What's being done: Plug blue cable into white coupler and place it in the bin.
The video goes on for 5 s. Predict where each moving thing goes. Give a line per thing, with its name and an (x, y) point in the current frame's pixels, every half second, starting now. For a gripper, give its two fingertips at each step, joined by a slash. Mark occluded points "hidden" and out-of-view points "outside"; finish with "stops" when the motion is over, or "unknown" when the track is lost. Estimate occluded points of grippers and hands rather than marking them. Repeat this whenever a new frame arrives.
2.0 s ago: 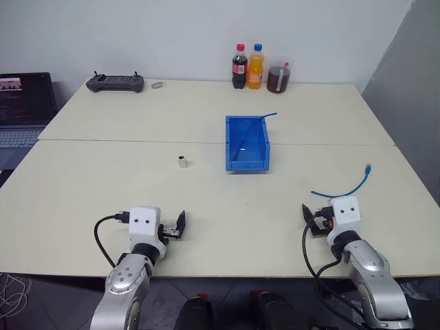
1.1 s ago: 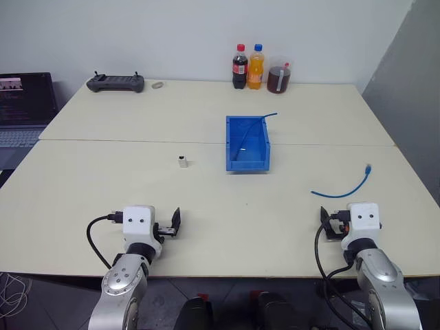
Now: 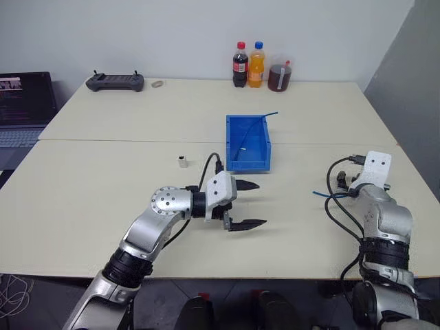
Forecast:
blue ethernet cable: (349, 191) (348, 191) (343, 193) (334, 197) (260, 211) (260, 220) (260, 220) (260, 220) (260, 221) (267, 211) (293, 154)
left gripper: (260, 186)/(267, 221) (258, 175)/(271, 205) (246, 184)/(260, 212) (219, 207)/(238, 233) (178, 233)/(208, 244) (177, 229)/(208, 240) (191, 219)/(210, 235) (205, 210)/(213, 230) (209, 214)/(211, 227) (218, 214)/(219, 220) (246, 184)/(250, 188)
right gripper: (341, 173)/(371, 177) (351, 173)/(369, 177) (346, 177)/(350, 179) (316, 181)/(315, 184) (232, 204)/(230, 208) (232, 201)/(232, 221) (247, 196)/(244, 220) (262, 191)/(255, 218) (269, 186)/(260, 213) (272, 184)/(261, 209) (267, 198)/(257, 219)

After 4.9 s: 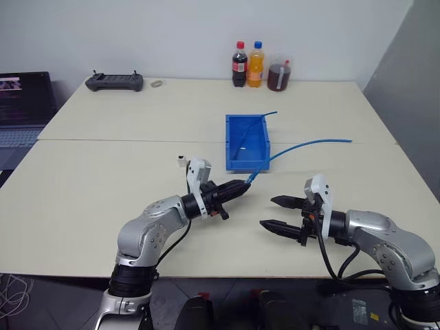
blue ethernet cable: (292, 149) (298, 176) (296, 184) (299, 183) (303, 180) (307, 177) (310, 173) (306, 170) (306, 168) (309, 166) (311, 166)
left gripper: (246, 181)/(250, 184) (247, 197)/(251, 201) (248, 203)/(251, 208) (250, 205)/(254, 210) (246, 207)/(252, 217) (240, 210)/(249, 226) (186, 186)/(209, 193) (168, 166)/(194, 167) (173, 159)/(198, 158) (180, 158)/(195, 158) (181, 160)/(198, 160)
right gripper: (270, 199)/(259, 222) (255, 191)/(249, 206) (252, 192)/(248, 206) (255, 197)/(253, 204) (255, 198)/(254, 203) (254, 197)/(254, 202) (256, 190)/(256, 194) (254, 186)/(253, 190) (254, 182)/(253, 186) (256, 180)/(256, 184) (257, 179)/(256, 183)

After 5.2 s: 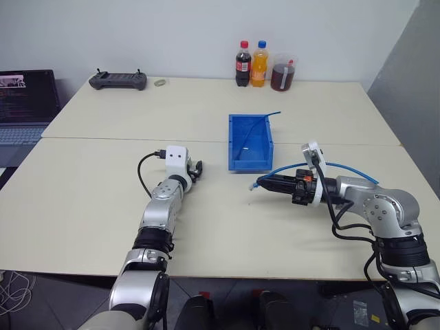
blue ethernet cable: (311, 166) (312, 166) (312, 166) (305, 170) (296, 175) (286, 180) (276, 182) (275, 183) (268, 179) (262, 175) (256, 173)
white coupler: (187, 162) (186, 162) (186, 162) (197, 178) (212, 199) (225, 216) (227, 218) (226, 218) (224, 217) stops
left gripper: (179, 161)/(201, 161) (178, 162)/(197, 162) (181, 164)/(190, 163) (194, 179)/(203, 182) (211, 198)/(218, 205) (225, 214)/(231, 225) (227, 216)/(232, 228) (226, 216)/(232, 227) stops
right gripper: (257, 179)/(256, 183) (258, 179)/(258, 183) (258, 178)/(258, 182) (251, 185)/(251, 190) (242, 195)/(243, 200) (234, 202)/(234, 209) (228, 205)/(227, 211) (228, 209)/(228, 215) (224, 208)/(225, 214) stops

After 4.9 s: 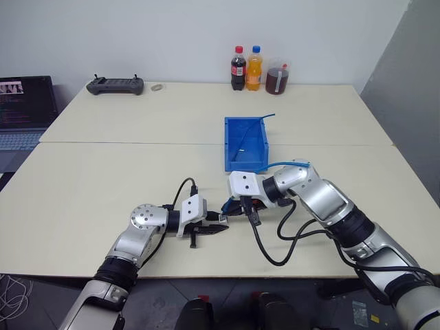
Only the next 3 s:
blue ethernet cable: (257, 173) (253, 174) (250, 175) (251, 172) (256, 167) (264, 145) (271, 123)
white coupler: (223, 219) (222, 220) (222, 221) (224, 215) (226, 206) (233, 182) (240, 159)
left gripper: (223, 217)/(229, 227) (223, 217)/(229, 227) (222, 217)/(228, 227) (223, 206)/(229, 220) (223, 188)/(230, 208) (213, 177)/(229, 195) (203, 166)/(228, 181)
right gripper: (221, 208)/(224, 214) (220, 210)/(222, 216) (218, 211)/(220, 218) (220, 207)/(221, 212) (224, 198)/(223, 203) (234, 168)/(234, 172) (243, 137)/(244, 142)

